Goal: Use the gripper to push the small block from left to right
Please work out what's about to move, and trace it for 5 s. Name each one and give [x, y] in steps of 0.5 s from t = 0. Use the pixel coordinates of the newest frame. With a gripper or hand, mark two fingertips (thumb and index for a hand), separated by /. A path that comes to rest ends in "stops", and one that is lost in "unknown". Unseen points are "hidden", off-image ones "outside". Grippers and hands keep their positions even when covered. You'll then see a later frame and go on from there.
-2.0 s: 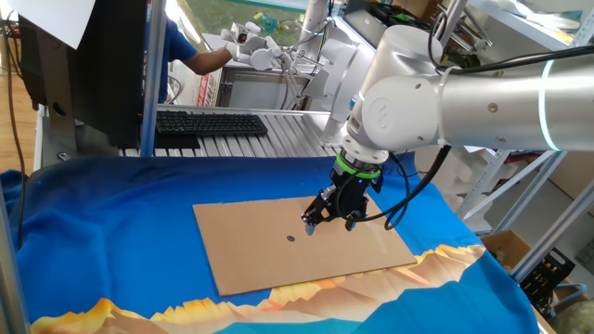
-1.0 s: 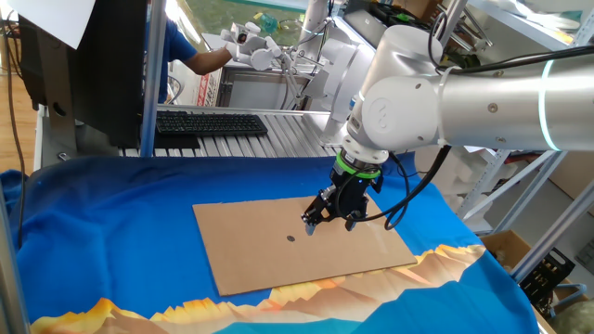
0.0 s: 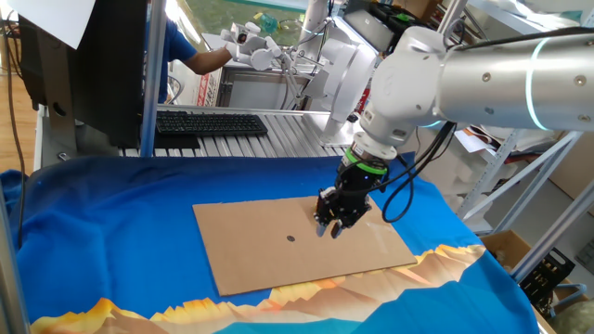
gripper: [319, 236]/[333, 238] [323, 236]/[330, 238] [325, 233]/[329, 234] [325, 217]/[329, 218] [326, 201]/[329, 202] [331, 201]/[335, 201] [331, 199]/[335, 200] [331, 199]/[334, 200] [330, 199]/[334, 199] [330, 199]/[334, 199] [332, 182]/[336, 183]
human hand: [238, 43]/[242, 37] [238, 43]/[242, 37] [238, 41]/[243, 36] [239, 35]/[245, 30] [240, 29]/[247, 23] [242, 30]/[248, 26] [239, 29]/[245, 24] [236, 41]/[242, 37] [233, 47]/[240, 42] [229, 47]/[237, 43] [236, 39]/[242, 34]

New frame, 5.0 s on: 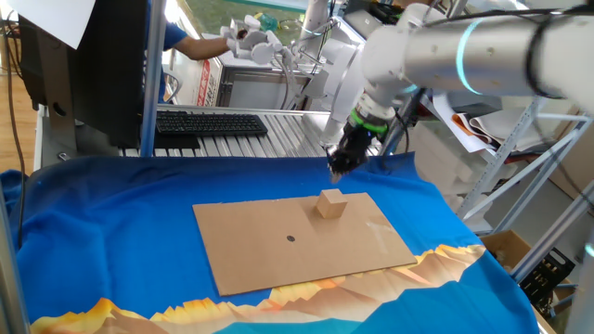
gripper: [332, 182]/[336, 183] [330, 159]/[334, 160] [339, 161]/[343, 162] [346, 162]/[350, 163] [346, 162]/[350, 163] [346, 161]/[350, 162] [345, 159]/[349, 160] [346, 161]/[350, 162] [347, 165]/[351, 166] stops
human hand: [236, 39]/[242, 34] [239, 32]/[246, 26] [245, 35]/[253, 29] [250, 37]/[258, 32] [251, 31]/[259, 25] [251, 24]/[260, 19] [253, 9]/[261, 3] [254, 9]/[262, 3] [255, 14]/[264, 7] stops

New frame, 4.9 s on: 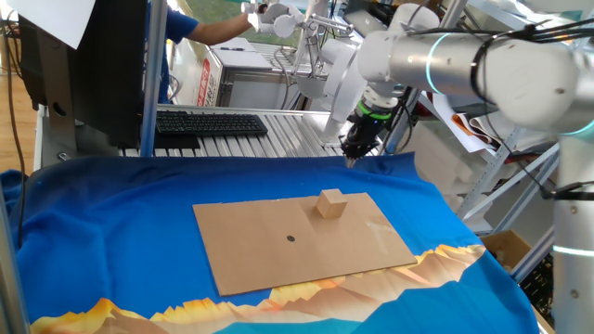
gripper: [347, 167]/[351, 168] [347, 169]/[351, 170] [347, 171]/[350, 172] [346, 175]/[350, 175] [345, 178]/[349, 179] [344, 180]/[348, 181] [344, 180]/[348, 181] [344, 180]/[347, 181] [344, 181]/[347, 182] [345, 186]/[348, 186] [345, 190]/[348, 191]
human hand: [255, 15]/[263, 8] [255, 17]/[263, 10] [255, 19]/[263, 13] [255, 23]/[263, 16] [254, 27]/[263, 20] [253, 28]/[261, 22] [247, 26]/[255, 20] [241, 24]/[249, 18] [239, 24]/[247, 17] [239, 27]/[248, 21] [240, 31]/[248, 24]

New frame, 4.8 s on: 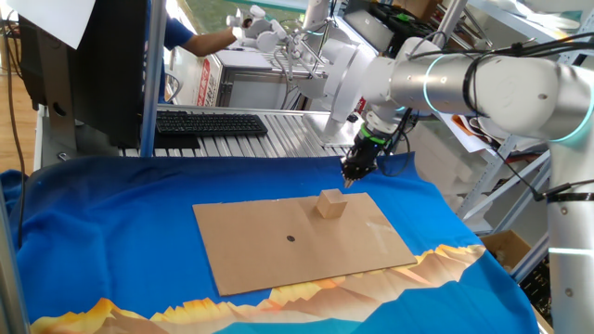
small wooden block: [331, 204] [331, 204] [331, 204] [331, 204] [331, 204] [331, 204] [331, 204] [327, 203] [322, 202] [319, 202] [315, 201]
gripper: [345, 187]/[348, 188] [345, 193]/[348, 194] [345, 198]/[348, 199] [345, 201]/[348, 202] [343, 202]/[346, 202] [343, 203]/[346, 204] [343, 206]/[346, 207] [340, 206]/[343, 207] [335, 205]/[338, 206] [332, 206]/[335, 206] [329, 203]/[332, 204]
human hand: [239, 29]/[248, 22] [241, 33]/[248, 27] [241, 37]/[248, 32] [240, 39]/[248, 34] [239, 40]/[247, 35] [239, 40]/[247, 36] [238, 42]/[245, 37] [235, 41]/[243, 36] [231, 40]/[239, 35] [229, 40]/[236, 35] [226, 38]/[234, 33]

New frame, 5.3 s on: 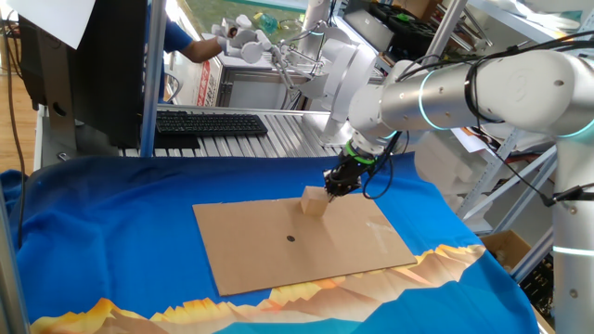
small wooden block: [314, 201] [309, 200] [305, 200] [301, 199] [299, 198] [297, 198] stops
gripper: [328, 201]/[330, 202] [323, 203]/[326, 204] [319, 203]/[322, 204] [315, 202]/[317, 203] [313, 201]/[316, 202] [310, 199]/[313, 200] stops
human hand: [225, 37]/[233, 32] [220, 38]/[227, 32] [217, 38]/[225, 32] [213, 37]/[221, 31] [211, 37]/[220, 30] [210, 36]/[219, 29] stops

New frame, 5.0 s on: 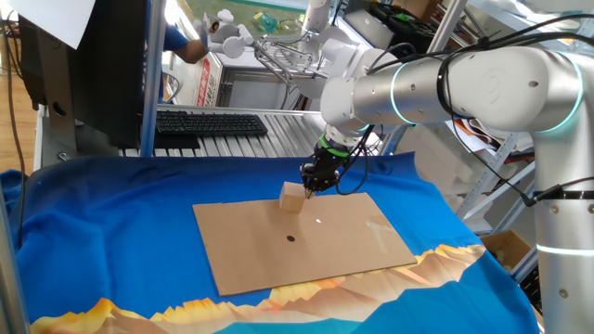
small wooden block: [292, 198] [292, 198] [292, 198] [292, 198] [292, 198] [292, 198] [292, 198] [292, 198] [288, 197] [282, 197] [275, 197]
gripper: [306, 198]/[309, 199] [307, 198]/[310, 199] [306, 197]/[309, 198] [307, 197]/[310, 198] [307, 197]/[311, 198] [307, 196]/[311, 197] [307, 196]/[311, 197] [307, 195]/[311, 196] [300, 194]/[304, 195] [292, 193]/[296, 195] [285, 195]/[289, 197]
human hand: [208, 35]/[215, 27] [209, 35]/[216, 28] [210, 35]/[217, 28] [217, 34]/[225, 27] [224, 33]/[232, 27] [228, 32]/[236, 27] [232, 32]/[240, 26] [236, 32]/[244, 26] [230, 32]/[239, 26] [224, 32]/[232, 26] [217, 32]/[226, 26]

